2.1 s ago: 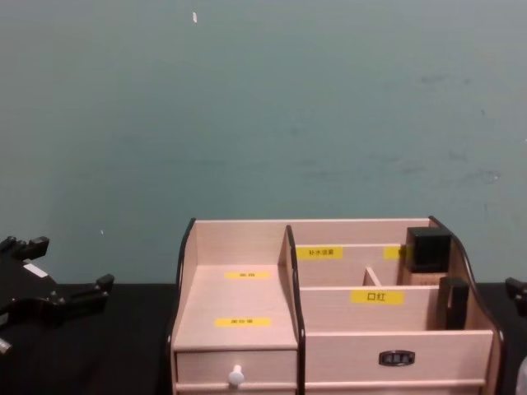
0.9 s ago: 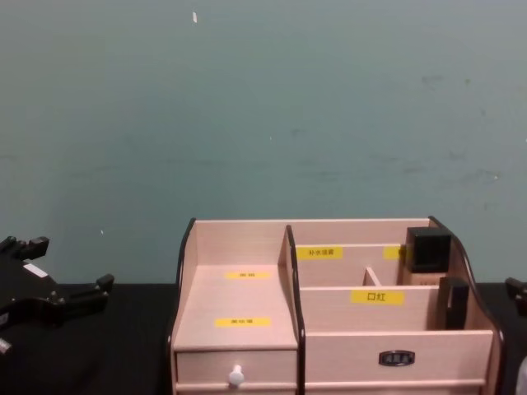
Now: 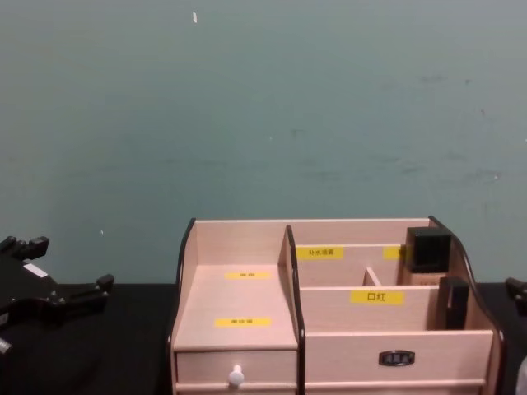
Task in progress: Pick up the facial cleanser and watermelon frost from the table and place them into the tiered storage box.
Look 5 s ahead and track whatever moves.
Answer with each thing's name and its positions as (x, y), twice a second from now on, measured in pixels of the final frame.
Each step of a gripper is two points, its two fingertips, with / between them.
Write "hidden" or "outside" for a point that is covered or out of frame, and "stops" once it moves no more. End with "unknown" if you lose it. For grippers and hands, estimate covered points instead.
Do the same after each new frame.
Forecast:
right gripper: (509, 284)/(525, 247) (515, 283)/(525, 247) outside outside outside outside outside outside outside outside (521, 375)/(525, 340)

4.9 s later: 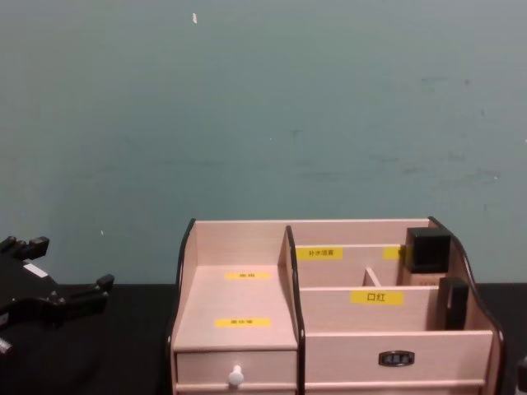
white spray bottle: (523, 381) (523, 381) (523, 381) (523, 381) (523, 381) (523, 381) (523, 381) (523, 378) (519, 359) (511, 325) (483, 262)
right gripper: (521, 375)/(525, 339) (520, 376)/(525, 342) outside outside outside outside outside outside outside (508, 290)/(525, 274) (468, 239)/(498, 227)

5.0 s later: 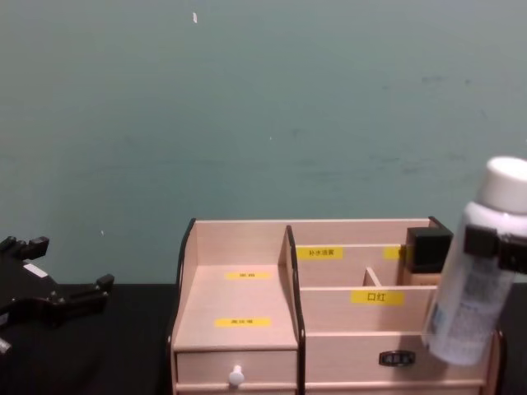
white spray bottle: (483, 262) (446, 216) (412, 196) (383, 183) (365, 190) (356, 203) (353, 212) (350, 222) (349, 237) (348, 256) (348, 256)
right gripper: (468, 239)/(498, 227) (429, 193)/(459, 183) (393, 175)/(421, 165) (364, 163)/(391, 153) (345, 171)/(372, 161) (336, 184)/(362, 173) (333, 193)/(359, 182) (330, 202)/(356, 191) (328, 204)/(360, 191) (324, 205)/(370, 188) (323, 205)/(376, 187)

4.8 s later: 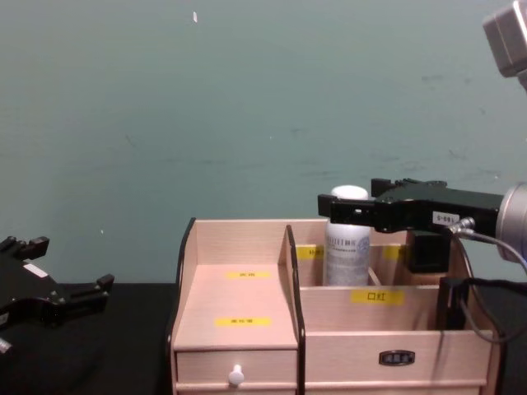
right gripper: (321, 206)/(374, 187) (325, 204)/(379, 186) (360, 209)/(413, 190) (402, 253)/(450, 226) (426, 336)/(466, 291) (433, 390)/(470, 345) (417, 393)/(455, 377) (405, 393)/(443, 388) outside outside outside

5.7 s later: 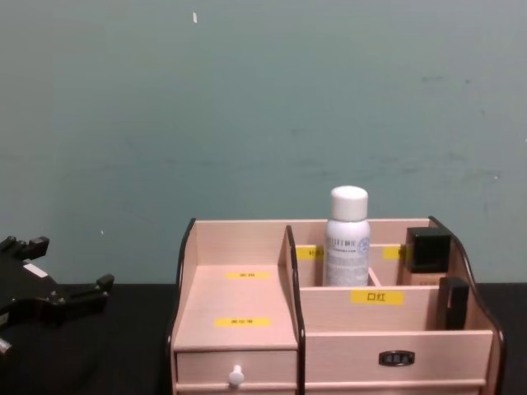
frosted jar with blue lid: hidden hidden hidden hidden (416, 393) (377, 381) (329, 336) (296, 307) (274, 288) (252, 270) (240, 266)
right gripper: outside outside outside outside (379, 393)/(409, 380) (350, 387)/(375, 331) (301, 333)/(331, 284) (267, 299)/(299, 257) (243, 279)/(275, 243) (220, 258)/(252, 229) (207, 253)/(238, 228)

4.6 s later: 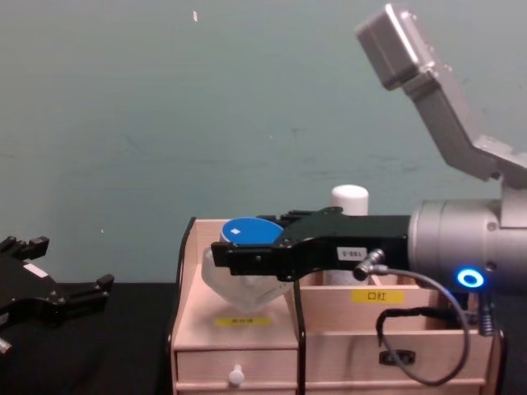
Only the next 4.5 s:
frosted jar with blue lid: (247, 266) (238, 266) (231, 272) (231, 273) (231, 275) (231, 275) (227, 287) stops
right gripper: (215, 253)/(247, 226) (205, 253)/(236, 229) (196, 258)/(229, 235) (196, 260)/(230, 237) (196, 261)/(230, 238) (195, 262)/(230, 239) (191, 263)/(246, 236) (189, 264)/(249, 235) (234, 238)/(298, 213) (309, 194)/(379, 175)

